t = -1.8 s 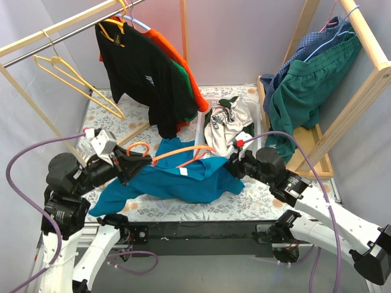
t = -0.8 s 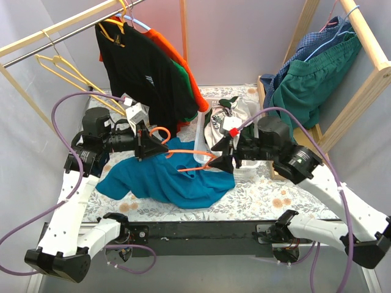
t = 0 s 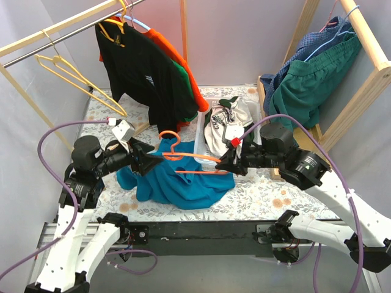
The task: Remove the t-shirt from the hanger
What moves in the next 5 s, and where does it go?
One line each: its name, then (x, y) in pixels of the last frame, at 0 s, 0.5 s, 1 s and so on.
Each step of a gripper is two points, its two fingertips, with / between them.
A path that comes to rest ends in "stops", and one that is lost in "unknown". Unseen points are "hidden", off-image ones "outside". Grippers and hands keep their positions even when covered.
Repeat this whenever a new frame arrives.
orange plastic hanger: (181, 160) (194, 148) (186, 121) (149, 80) (115, 52) (101, 45) (95, 40) (96, 38) (96, 39) (95, 43) (103, 51)
robot's left gripper: (155, 148)/(163, 157) (143, 147)/(155, 151) (133, 143)/(143, 143) (136, 144)/(148, 144) (138, 146)/(151, 146) (139, 146)/(151, 147) (139, 147)/(152, 148) (140, 147)/(152, 148) (140, 147)/(152, 148) (139, 147)/(152, 149) (136, 145)/(150, 147)
robot's right gripper: (215, 164)/(215, 163) (233, 154)/(234, 153) (232, 130)/(232, 129) (191, 97)/(192, 97) (155, 70)/(155, 69) (141, 68)/(142, 67) (132, 65)/(133, 64) (131, 64)/(132, 63) (131, 66)/(131, 65) (130, 71)/(131, 70) (129, 89)/(140, 77)

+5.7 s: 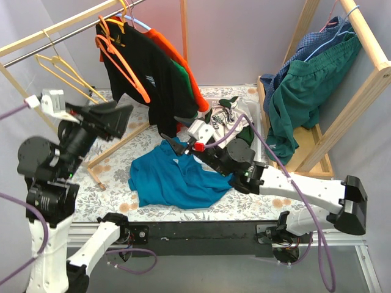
orange plastic hanger: (119, 62) (119, 59) (119, 56) (120, 54) (115, 51) (115, 53) (115, 52) (107, 47) (92, 54) (78, 61) (79, 62)
robot's left gripper: (116, 101)/(131, 103) (128, 62)/(138, 55) (136, 69)/(146, 62) (145, 65)/(156, 58) (149, 70)/(150, 70) (150, 74)/(151, 73) (148, 81)/(149, 81) (148, 92)/(149, 92) (134, 86)/(135, 85) (125, 81)/(126, 80) (125, 82)/(126, 81)
robot's right gripper: (162, 132)/(173, 117) (169, 153)/(177, 142) (179, 154)/(188, 143) (180, 156)/(188, 146) (182, 157)/(189, 147) (181, 158)/(188, 148) (178, 161)/(185, 151) stops

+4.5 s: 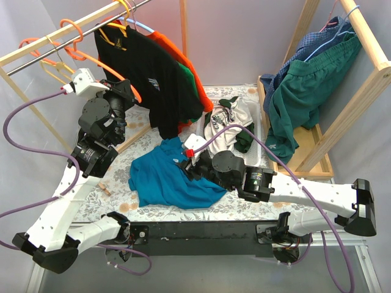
orange plastic hanger: (78, 61) (79, 62) (81, 62) (93, 66) (94, 69) stops
teal t-shirt: (177, 177) (177, 177) (177, 177) (177, 177) (177, 177) (177, 177) (177, 177) (189, 161) (207, 138) (225, 120) (222, 137)
robot's left gripper: (125, 81)/(126, 80) (125, 82)/(126, 80) (125, 76)/(126, 74) (124, 83)/(133, 74) (119, 88)/(134, 77) (118, 115)/(133, 113) (124, 135)/(142, 133) (130, 142)/(148, 139) (131, 143)/(149, 140) (133, 145)/(151, 141) (137, 142)/(155, 139)
robot's right gripper: (175, 162)/(182, 153) (176, 162)/(183, 152) (177, 161)/(184, 152) (177, 165)/(187, 152) (176, 174)/(187, 157) (173, 193)/(182, 177) (177, 188)/(177, 188) (189, 171)/(189, 171) (223, 106)/(223, 106) (241, 90)/(241, 90) (228, 137)/(228, 137)

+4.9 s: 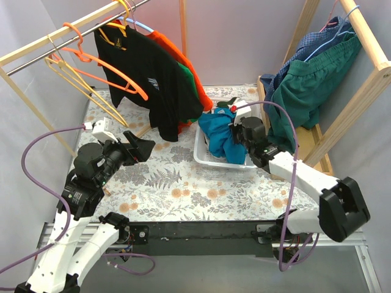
robot's left gripper: (136, 144)/(154, 141) (139, 127)/(157, 129) (134, 83)/(153, 86) (144, 73)/(161, 75) (156, 49)/(172, 43) (167, 66)/(186, 57) (159, 66)/(166, 63) (144, 74)/(152, 71) (153, 63)/(171, 55) (160, 69)/(174, 63) (150, 73)/(160, 69)
robot's right gripper: (232, 128)/(232, 128) (221, 148)/(228, 146) (221, 131)/(231, 127) (213, 107)/(221, 98) (213, 136)/(221, 131) (216, 139)/(223, 134) (217, 139)/(225, 135) stops

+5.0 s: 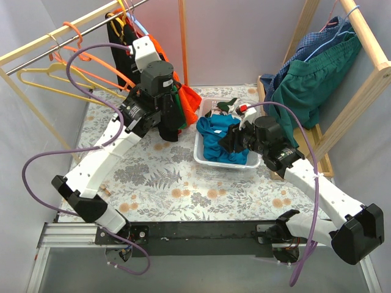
black t-shirt: (147, 81) (146, 80) (147, 80) (148, 80) (147, 80) (143, 80) (136, 79) (135, 82) (138, 83) (143, 94) (159, 111)
bright yellow plastic hanger: (128, 38) (127, 39) (127, 39) (128, 39) (127, 39) (124, 40) (120, 42) (120, 42) (121, 42) (131, 50) (156, 73)
robot's left gripper: (150, 73)/(160, 69) (144, 70)/(156, 65) (146, 67)/(164, 58) (157, 70)/(170, 65) (152, 70)/(165, 64) (154, 69)/(158, 67) (156, 64)/(158, 63) (160, 54)/(163, 53) (161, 52)/(164, 51) (165, 77)/(168, 76) (186, 113)/(189, 113)

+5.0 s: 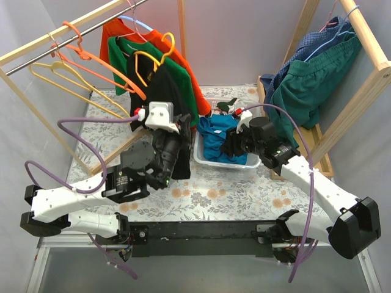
black t-shirt: (159, 111) (170, 124) (202, 121) (204, 121) (200, 122) (199, 123) (197, 123) (186, 117) (203, 133) (216, 159) (211, 164)
bright yellow plastic hanger: (156, 73) (177, 93) (222, 85) (222, 88) (215, 92) (212, 94) (209, 95) (201, 92) (211, 104) (212, 133) (206, 145)
robot's left gripper: (186, 113)/(189, 114) (199, 141)/(202, 142) (233, 145)/(236, 147) (237, 144)/(240, 146) (233, 145)/(236, 147) (232, 145)/(235, 146) (232, 147)/(235, 148) (233, 148)/(236, 149) (222, 131)/(243, 140) (194, 120)/(213, 126) (193, 118)/(208, 123)
robot's right gripper: (220, 147)/(227, 144) (230, 132)/(239, 126) (256, 114)/(271, 106) (245, 113)/(258, 101) (230, 117)/(241, 108) (234, 114)/(245, 104) (217, 108)/(220, 105) (218, 107)/(218, 107) (232, 110)/(232, 110) (236, 135)/(236, 135) (231, 142)/(231, 142)

